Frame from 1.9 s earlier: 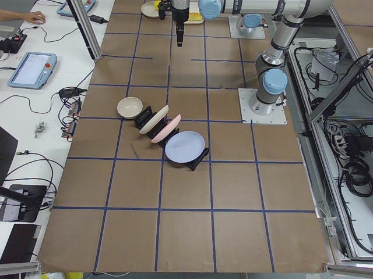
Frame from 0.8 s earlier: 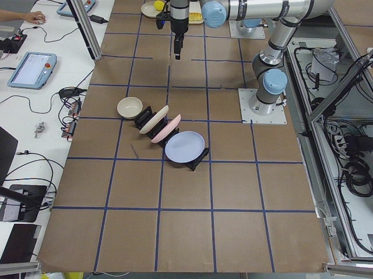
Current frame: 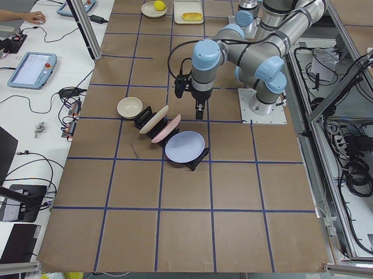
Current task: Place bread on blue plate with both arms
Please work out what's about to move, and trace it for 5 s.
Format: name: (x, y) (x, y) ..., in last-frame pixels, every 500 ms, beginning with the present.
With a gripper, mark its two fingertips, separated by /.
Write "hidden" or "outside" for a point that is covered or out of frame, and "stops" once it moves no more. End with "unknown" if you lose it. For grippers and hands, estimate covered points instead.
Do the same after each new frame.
blue plate: (185, 146) (185, 146) (185, 146) (185, 146) (185, 146) (185, 146) (184, 146) (187, 139) (194, 121) (190, 98) (185, 78)
robot's left gripper: (199, 118)/(200, 100) (206, 143)/(207, 124) (197, 161)/(199, 142) (185, 172)/(188, 154) (179, 168)/(183, 150) (178, 165)/(180, 153) (177, 160)/(177, 159) (177, 157)/(178, 157) (187, 137)/(187, 136) (189, 115)/(190, 114) (176, 86)/(176, 85)
robot's right gripper: outside (184, 3)/outside (183, 4)/outside (179, 1)/outside (181, 7)/(185, 1) (183, 9)/(186, 3) (187, 14)/(189, 9) (185, 16)/(187, 12) (185, 18)/(186, 13) stops

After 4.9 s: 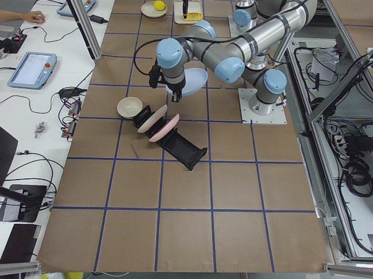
blue plate: (187, 82) (182, 68) (176, 54) (174, 49) (175, 52) (175, 55) stops
yellow ridged bread: (192, 17) (192, 13) (191, 9) hidden hidden hidden hidden (178, 9) (177, 28) (176, 42) (175, 48)
robot's left gripper: (180, 96)/(180, 95) (172, 69)/(172, 69) (173, 60)/(173, 59) (174, 57)/(174, 57) (176, 58)/(176, 58) (176, 59)/(175, 55) (173, 63)/(172, 53) (167, 69)/(170, 58) (168, 68)/(169, 57) (170, 50)/(170, 38) (171, 41)/(171, 30)
robot's right gripper: (185, 19)/(186, 15) (186, 18)/(186, 17) (185, 15)/(185, 14) (180, 2)/(181, 1) outside outside outside (170, 11)/(170, 11) (172, 33)/(171, 32) (170, 47)/(169, 46) (169, 52)/(169, 51)

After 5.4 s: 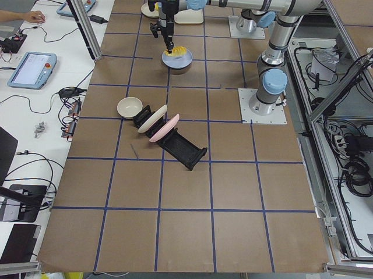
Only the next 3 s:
robot's right gripper: (170, 54)/(169, 52) (172, 56)/(168, 48) (167, 36)/(163, 28) (158, 7)/outside outside outside outside

